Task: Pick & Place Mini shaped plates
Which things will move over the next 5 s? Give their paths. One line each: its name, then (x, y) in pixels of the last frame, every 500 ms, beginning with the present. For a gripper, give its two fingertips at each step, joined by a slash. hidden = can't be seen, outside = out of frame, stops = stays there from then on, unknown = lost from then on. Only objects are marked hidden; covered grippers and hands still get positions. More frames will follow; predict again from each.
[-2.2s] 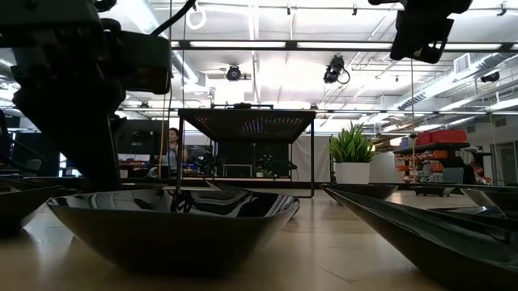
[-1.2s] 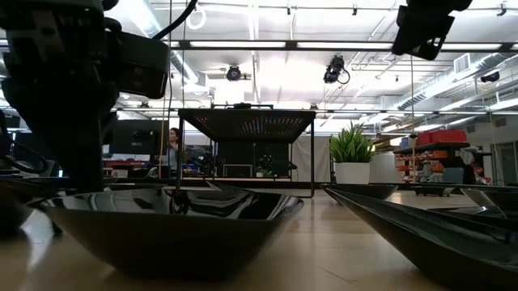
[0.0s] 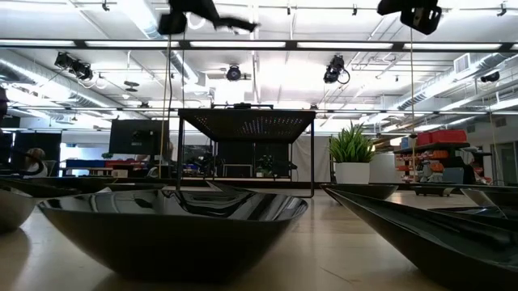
black rectangular mini plate: (233, 24) (241, 90) (234, 88) (227, 86) (223, 87) (238, 107) (240, 107) (243, 107) (247, 106) stops
robot's left gripper: (218, 25)/(218, 25) (229, 85)/(229, 85) (231, 97)/(231, 97) (235, 95)/(235, 92) (236, 99)/(236, 97) (243, 110)/(243, 110) (248, 111)/(248, 111) (255, 105)/(255, 105) (206, 99)/(206, 99) (238, 107)/(238, 107) (229, 74)/(229, 74)
robot's right gripper: (380, 10)/(380, 13) (357, 23)/(358, 26) (346, 25)/(347, 28) (343, 33)/(344, 35) (342, 34)/(343, 36) (339, 30)/(340, 32) (338, 28)/(339, 31) (338, 30)/(340, 32) (339, 31)/(340, 33) (338, 33)/(339, 35) (336, 36)/(337, 39)

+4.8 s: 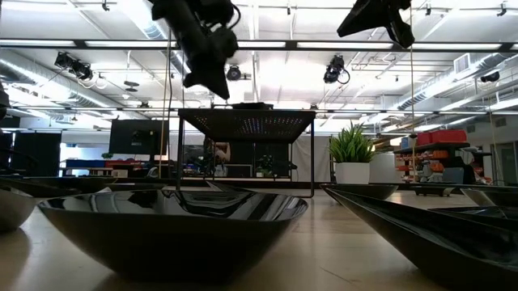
robot's left gripper: (227, 98)/(227, 97) (241, 105)/(241, 105) (258, 106)/(258, 106) (260, 97)/(260, 97) (261, 105)/(261, 105) (264, 104)/(264, 104) (266, 105)/(266, 105) (262, 100)/(263, 100) (257, 116)/(257, 116) (253, 119)/(253, 119) (249, 113)/(250, 113)
robot's right gripper: (338, 33)/(339, 35) (338, 42)/(339, 44) (347, 31)/(348, 33) (350, 33)/(351, 35) (350, 33)/(350, 35) (350, 33)/(350, 35) (350, 34)/(351, 36) (348, 40)/(349, 42) stops

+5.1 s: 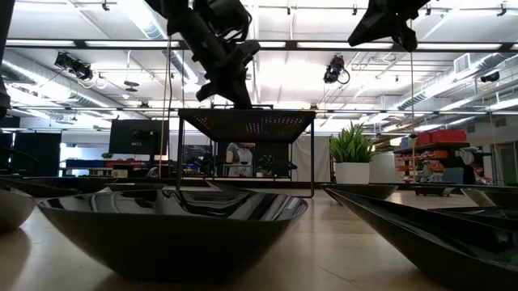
robot's left gripper: (249, 109)/(250, 109) (246, 69)/(247, 69) (202, 83)/(202, 82) (204, 80)/(204, 80) (204, 79)/(204, 79) (208, 78)/(208, 77) (208, 78)/(208, 78) (208, 79)/(208, 79) (204, 72)/(204, 71) (212, 68)/(212, 68) (213, 67)/(213, 67)
robot's right gripper: (349, 43)/(350, 44) (346, 39)/(347, 41) (438, 90)/(443, 92) outside outside outside outside (502, 187)/(502, 187) (485, 159)/(491, 161) (490, 178)/(513, 189) (492, 194)/(502, 199)

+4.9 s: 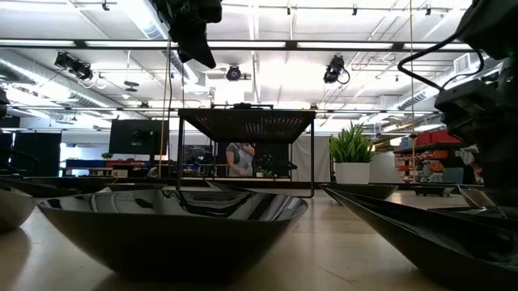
small black mini plate: hidden (469, 192) (388, 123) (331, 115) (273, 107) hidden hidden hidden hidden hidden hidden
robot's left gripper: (213, 67)/(213, 67) (213, 69)/(213, 69) (210, 72)/(210, 72) (204, 74)/(204, 74) (204, 75)/(204, 75) (204, 75)/(204, 74) (204, 75)/(204, 75) (203, 75)/(203, 75) (136, 88)/(136, 88) (88, 139)/(93, 135) (89, 174)/(93, 173)
robot's right gripper: (492, 193)/(505, 200) (483, 193)/(484, 194) (403, 128)/(403, 128) (313, 82)/(313, 82) (280, 111)/(280, 111) (286, 116)/(286, 116) (281, 114)/(285, 116) (286, 86)/(291, 89) (309, 83)/(313, 85) (324, 66)/(327, 67) (314, 58)/(317, 59)

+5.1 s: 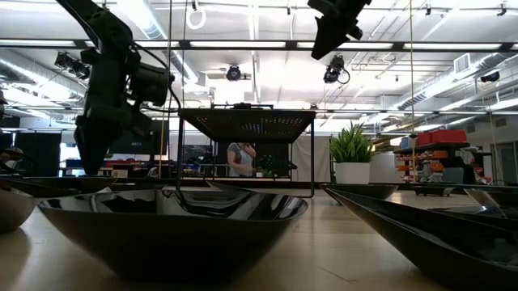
black curved mini plate: (70, 185) (70, 185) (68, 184) (104, 107) (180, 101) (225, 100) (225, 105) hidden hidden hidden hidden
robot's left gripper: (88, 176)/(92, 174) (80, 184)/(83, 183) (71, 179)/(71, 179) (97, 101)/(97, 101) (207, 71)/(207, 71) (210, 107)/(211, 107) (207, 110)/(208, 110) (207, 112)/(207, 112) (205, 115)/(208, 113) (205, 96)/(210, 92) (168, 74)/(172, 71)
robot's right gripper: (313, 57)/(316, 59) (311, 56)/(314, 58) (311, 56)/(314, 57) (310, 55)/(313, 57) (304, 51)/(308, 53) (304, 50)/(307, 52) (302, 49)/(305, 51) (302, 49)/(305, 50) (302, 49)/(305, 51) (301, 49)/(305, 51) (283, 74)/(286, 79)

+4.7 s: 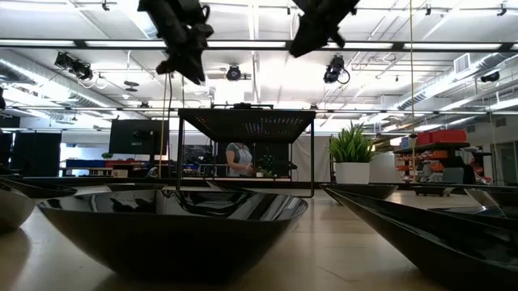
black square mini plate: (136, 189) (136, 189) (136, 189) (136, 189) (134, 186) (132, 183) (149, 162) (195, 114) (240, 66) (242, 80) (243, 93)
robot's left gripper: (198, 84)/(202, 81) (154, 69)/(156, 65) (142, 94)/(136, 87) (115, 167)/(105, 165) (130, 184)/(113, 187) (118, 193)/(110, 195) (106, 153)/(104, 153) (184, 41)/(184, 41) (234, 61)/(234, 61) (239, 78)/(239, 78) (243, 90)/(243, 90)
robot's right gripper: (291, 52)/(294, 55) (287, 83)/(290, 88) (278, 34)/(280, 41) (288, 18)/(290, 25) (288, 20)/(290, 27) (288, 21)/(291, 27) (288, 22)/(291, 28) (289, 22)/(292, 28) (307, 12)/(309, 18) (315, 29)/(318, 34) (314, 28)/(317, 34)

